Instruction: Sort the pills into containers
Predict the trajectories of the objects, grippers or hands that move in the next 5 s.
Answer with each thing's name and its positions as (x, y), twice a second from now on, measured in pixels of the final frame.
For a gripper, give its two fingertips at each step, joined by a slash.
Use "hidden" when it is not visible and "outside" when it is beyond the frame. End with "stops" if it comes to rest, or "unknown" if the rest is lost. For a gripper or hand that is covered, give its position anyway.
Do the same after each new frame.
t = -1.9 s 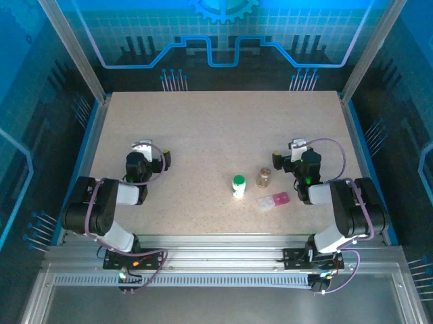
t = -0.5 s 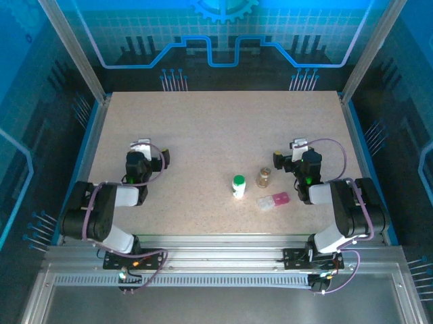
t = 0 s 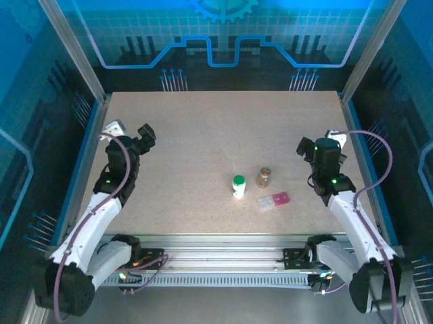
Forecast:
pink and clear pill organizer: (273, 201) (273, 201) (273, 201) (273, 201) (274, 202) (284, 199) (290, 197) hidden hidden hidden (248, 133)
robot's left gripper: (122, 139)/(144, 127) (125, 145)/(149, 137) (129, 156)/(154, 152) (130, 155)/(155, 152) (131, 156)/(155, 153) (131, 155)/(156, 153) stops
robot's right gripper: (309, 141)/(333, 152) (294, 184)/(313, 200) (282, 192)/(295, 205) (274, 191)/(285, 204) (272, 196)/(281, 207) (286, 192)/(294, 200) (288, 180)/(300, 188) (283, 196)/(295, 205) (284, 199)/(293, 205) (286, 184)/(294, 188) (257, 134)/(266, 129)

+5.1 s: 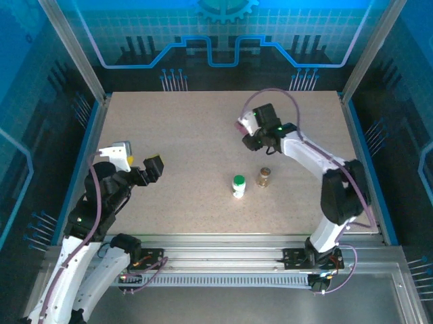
pink and clear pill organizer: (248, 133) (225, 144) (225, 148) (226, 149) (225, 150) (227, 148) (231, 145) (235, 145) (238, 150) (237, 152) (236, 153)
robot's left gripper: (134, 156)/(159, 155) (134, 156)/(159, 155) (135, 156)/(160, 156) (135, 156)/(160, 156) (136, 156)/(161, 156) (136, 156)/(161, 156) (151, 124)/(176, 131) (202, 134)/(209, 162) (216, 137)/(219, 163) (225, 145)/(225, 165) (225, 148)/(225, 160)
robot's right gripper: (247, 140)/(255, 134) (226, 153)/(231, 147) (224, 158)/(233, 149) (225, 158)/(234, 152) (225, 158)/(232, 152) (225, 156)/(230, 150) (228, 152)/(230, 143) (246, 154)/(247, 144) (246, 155)/(247, 145) (244, 157)/(245, 147) (244, 158)/(244, 148)

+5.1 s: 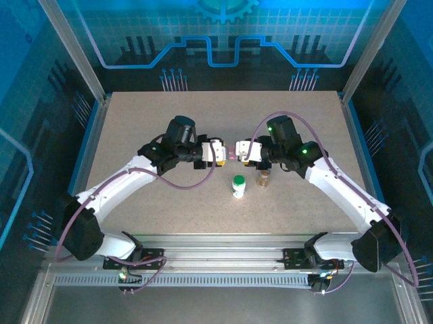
pink and clear pill organizer: (235, 153) (237, 152) (235, 154) (233, 158) (233, 157) (231, 152) (225, 147) stops
robot's left gripper: (225, 148)/(225, 159) (223, 144)/(223, 158) (222, 135)/(225, 153) (220, 127)/(224, 145) (219, 127)/(223, 145) (186, 114)/(205, 139) (147, 133)/(175, 148) (150, 143)/(176, 157) stops
robot's right gripper: (244, 158)/(244, 148) (244, 155)/(245, 145) (245, 156)/(245, 146) (242, 161)/(241, 151) (241, 162)/(240, 152) (243, 154)/(243, 145) (231, 147)/(231, 138) (233, 155)/(232, 148) (235, 155)/(236, 140) (245, 129)/(260, 109) (265, 149)/(286, 144)

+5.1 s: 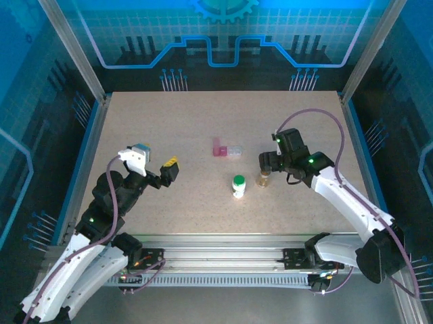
clear bottle of amber pills: (263, 178) (263, 178) (261, 178) (260, 179) (260, 179) (260, 179) (262, 164) (260, 141) (249, 146) (240, 151) (238, 152)
robot's left gripper: (150, 146)/(176, 156) (151, 146)/(176, 156) (152, 146)/(177, 157) (152, 146)/(177, 157) (152, 146)/(177, 157) (153, 146)/(178, 158) (162, 142)/(186, 155) (212, 128)/(226, 147) (238, 141)/(244, 165) (241, 143)/(245, 162) (242, 148)/(244, 165)
robot's right gripper: (265, 159)/(286, 156) (261, 170)/(278, 168) (258, 167)/(274, 166) (257, 170)/(273, 167) (257, 173)/(270, 171) (258, 174)/(268, 172) (260, 166)/(268, 164) (266, 130)/(274, 127) (254, 141)/(261, 137) (247, 146)/(252, 142) (246, 147)/(251, 143)

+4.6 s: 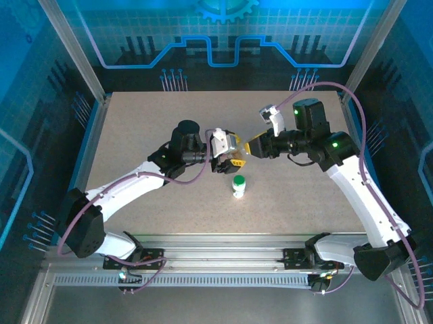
clear bottle of amber pills: (239, 151) (238, 152) (238, 148) (237, 141) (237, 136) (235, 136) (234, 136) (234, 140) (233, 152) (233, 155) (233, 148)
robot's left gripper: (241, 144)/(245, 162) (242, 149)/(244, 165) (242, 150)/(244, 165) (241, 150)/(244, 164) (236, 134)/(244, 144) (235, 134)/(243, 144) (235, 136)/(242, 146) (234, 139)/(241, 149) (238, 150)/(241, 163) (238, 154)/(241, 168) (235, 146)/(240, 159)
robot's right gripper: (246, 146)/(252, 142) (246, 147)/(251, 144) (246, 148)/(251, 144) (245, 144)/(257, 133) (244, 126)/(258, 123) (236, 123)/(252, 121) (235, 125)/(244, 123) (234, 129)/(240, 128) (234, 148)/(236, 141) (235, 156)/(238, 137) (236, 143)/(247, 126)

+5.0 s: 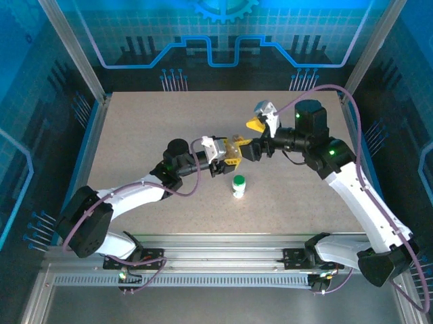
clear bottle of amber pills: (233, 148) (230, 144) (228, 141) (228, 144) (229, 151) (228, 157) (228, 156) (226, 148) (222, 138) stops
robot's left gripper: (235, 146)/(240, 159) (230, 139)/(237, 151) (230, 140)/(237, 151) (230, 140)/(237, 151) (231, 150)/(236, 163) (234, 160)/(235, 174) (232, 158)/(233, 172) (227, 144)/(232, 157) (223, 136)/(231, 147) stops
robot's right gripper: (236, 144)/(247, 126) (231, 129)/(248, 125) (228, 128)/(243, 125) (228, 132)/(238, 130) (231, 146)/(236, 141) (231, 161)/(233, 151) (233, 165)/(238, 140) (239, 141)/(253, 124) (227, 123)/(247, 119) (220, 122)/(238, 119) (219, 125)/(230, 123)

